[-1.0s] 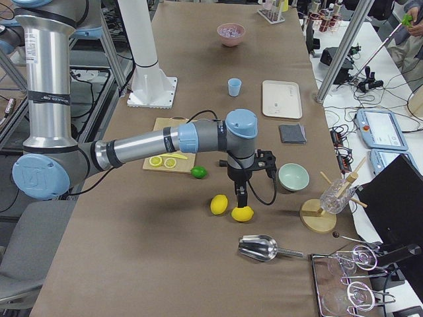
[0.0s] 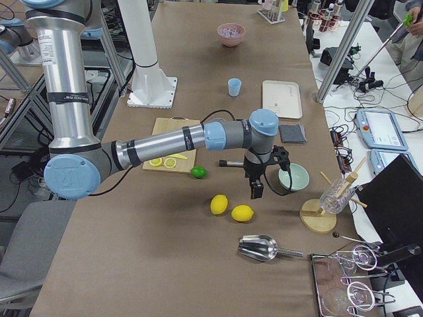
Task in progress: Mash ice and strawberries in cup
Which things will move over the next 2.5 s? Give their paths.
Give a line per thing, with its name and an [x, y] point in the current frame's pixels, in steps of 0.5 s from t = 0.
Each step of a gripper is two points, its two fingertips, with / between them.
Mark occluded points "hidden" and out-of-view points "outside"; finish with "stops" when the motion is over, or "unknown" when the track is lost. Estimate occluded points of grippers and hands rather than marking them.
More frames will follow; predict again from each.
robot's right gripper: [248, 178]/[253, 198] [249, 176]/[255, 196] [249, 176]/[255, 195] [249, 175]/[256, 193] [249, 173]/[256, 192] [250, 171]/[257, 190]

